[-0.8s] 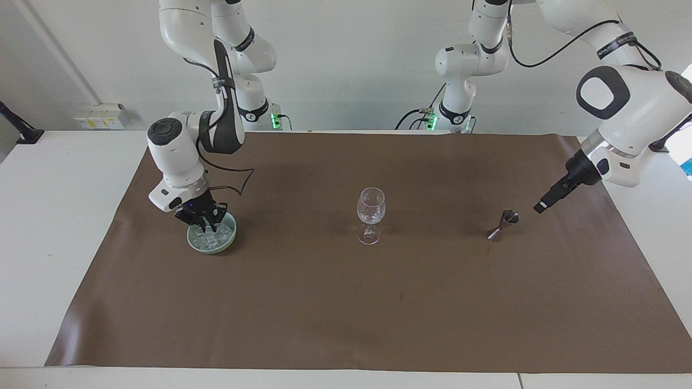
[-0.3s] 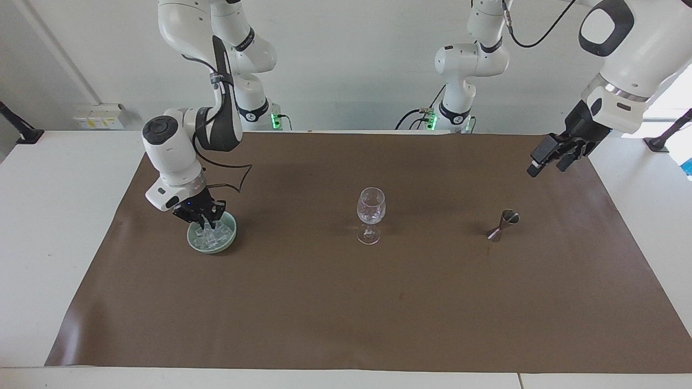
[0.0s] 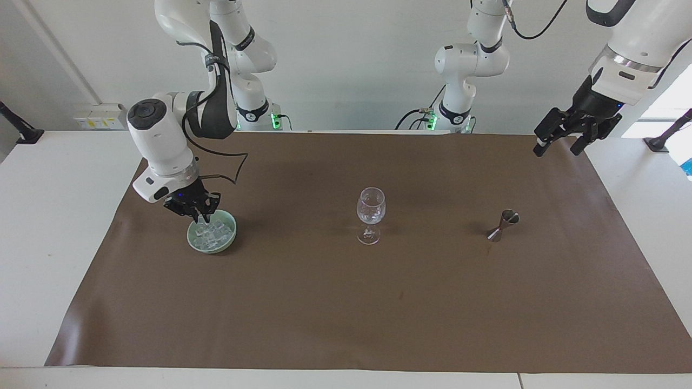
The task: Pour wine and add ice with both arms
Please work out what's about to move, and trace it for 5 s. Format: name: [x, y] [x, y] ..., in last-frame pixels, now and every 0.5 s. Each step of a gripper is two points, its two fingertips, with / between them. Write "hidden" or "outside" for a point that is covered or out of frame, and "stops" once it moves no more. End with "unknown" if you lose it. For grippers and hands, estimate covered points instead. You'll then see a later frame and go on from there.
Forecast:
clear ice cube: [202, 220] [201, 215] [217, 205] [232, 196] [258, 187] [291, 183] [328, 180] [360, 182] [370, 186] [373, 192] [373, 195]
robot's left gripper: [538, 154]/[573, 152] [530, 146]/[567, 145] [531, 138]/[568, 137] stops
robot's right gripper: [199, 221]/[207, 221] [198, 216]/[206, 216] [215, 204]/[223, 205] [230, 197]/[239, 197] [255, 186]/[263, 186] [288, 182]/[296, 183] [325, 179]/[333, 179] [359, 181]/[367, 181] [369, 186]/[377, 186] [371, 193]/[379, 193] [371, 194]/[379, 194]

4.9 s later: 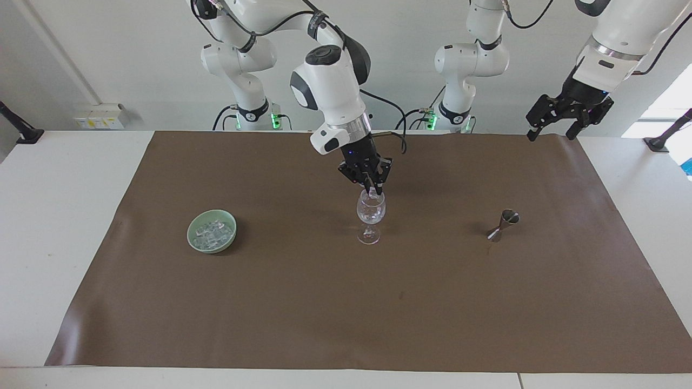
clear ice cube: [373, 193] [372, 205] [371, 214] stops
robot's right gripper: [371, 194]/[379, 194] [369, 194]/[381, 194] [335, 201]/[367, 203] [258, 196]/[293, 202] [211, 178]/[247, 185] [170, 164]/[206, 172] [166, 158]/[203, 165] [158, 143]/[196, 148] stops

